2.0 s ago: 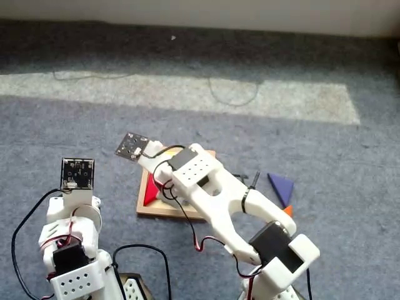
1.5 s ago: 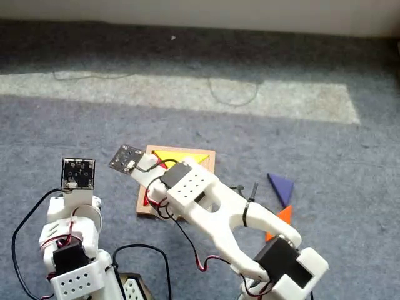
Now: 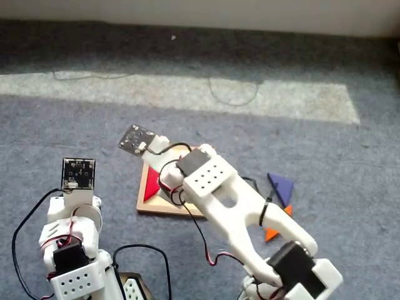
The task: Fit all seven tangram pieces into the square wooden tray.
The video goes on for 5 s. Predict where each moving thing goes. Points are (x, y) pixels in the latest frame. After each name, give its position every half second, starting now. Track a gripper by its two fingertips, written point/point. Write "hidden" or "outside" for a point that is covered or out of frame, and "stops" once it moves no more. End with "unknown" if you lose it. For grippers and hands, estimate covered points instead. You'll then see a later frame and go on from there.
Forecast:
right gripper: (177, 189)/(188, 176) (215, 186)/(229, 177) (252, 183)/(270, 179) (274, 183)/(295, 182) (275, 187)/(296, 185) (275, 189)/(296, 186) (275, 187)/(296, 184) (275, 186)/(295, 184) (276, 187)/(293, 184) (275, 187)/(291, 184) (273, 186)/(289, 183)

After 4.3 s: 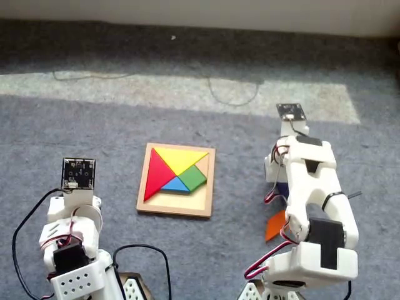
purple triangle piece: (283, 187) (280, 186) (272, 183) (238, 184) (197, 189) (191, 194) (194, 198) stops
left gripper: (81, 211)/(89, 211) (81, 211)/(89, 211) (81, 211)/(89, 211) (81, 211)/(89, 211) (81, 211)/(89, 211) (81, 211)/(89, 211) (81, 211)/(89, 211) (81, 211)/(89, 211) (81, 211)/(89, 211) (81, 211)/(89, 211) (107, 192)/(118, 196)
right gripper: (276, 187)/(292, 184) (274, 186)/(290, 184) (266, 182)/(282, 180) (232, 182)/(248, 184) (192, 186)/(206, 191) (186, 189)/(200, 197) (189, 194)/(202, 202) (189, 195)/(204, 201) (188, 195)/(206, 199) (221, 189)/(240, 192) (256, 168)/(268, 169)

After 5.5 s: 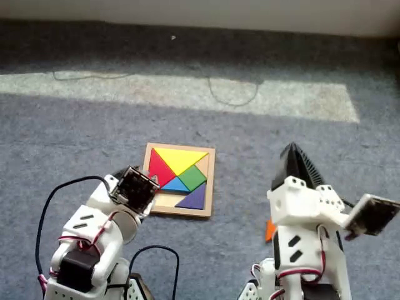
orange parallelogram piece: (279, 223) (279, 223) (279, 223) hidden hidden (277, 223) (270, 215) (259, 197) (245, 176) (223, 173) (197, 183)
left gripper: (138, 167)/(156, 177) (186, 177)/(203, 195) (241, 193)/(256, 214) (267, 205)/(277, 229) (271, 210)/(281, 233) (273, 215)/(281, 231) (266, 208)/(274, 221) (255, 191)/(264, 203) (240, 169)/(250, 182) (220, 167)/(227, 179) (195, 176)/(199, 189)
right gripper: (291, 143)/(294, 142) (325, 161)/(334, 161) (329, 165)/(339, 165) (325, 166)/(335, 166) (324, 166)/(334, 166) (322, 166)/(332, 166) (322, 166)/(332, 166) (322, 166)/(332, 166) (322, 166)/(332, 166) (311, 161)/(320, 161) (293, 153)/(299, 152)

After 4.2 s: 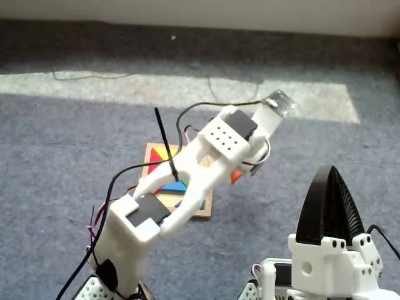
orange parallelogram piece: (239, 167) (213, 177) (187, 187) (161, 196) (163, 197) (164, 198) (167, 198) stops
left gripper: (234, 161)/(244, 173) (210, 170)/(216, 183) (186, 180)/(188, 193) (161, 189)/(160, 203) (162, 189)/(160, 204) (162, 189)/(160, 205) (161, 189)/(161, 204) (155, 178)/(159, 190) (134, 153)/(143, 159) (114, 145)/(120, 145) (112, 164)/(119, 164)
right gripper: (322, 166)/(332, 166) (304, 158)/(311, 157) (285, 150)/(291, 149) (267, 141)/(270, 141) (265, 140)/(268, 140) (263, 139)/(266, 139) (261, 139)/(264, 138) (261, 139)/(264, 138) (261, 139)/(264, 138) (260, 145)/(263, 144) (256, 159)/(259, 158)

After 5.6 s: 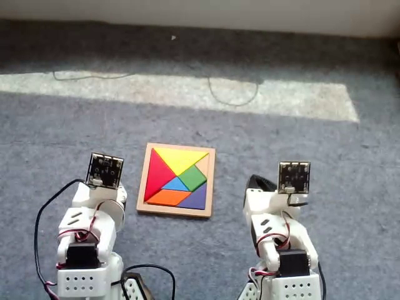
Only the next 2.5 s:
left gripper: (109, 186)/(116, 187) (110, 197)/(117, 198) (110, 207)/(118, 208) (111, 211)/(118, 212) stops
right gripper: (251, 177)/(255, 175) (251, 192)/(256, 190) (251, 207)/(257, 206) (251, 213)/(257, 212) stops

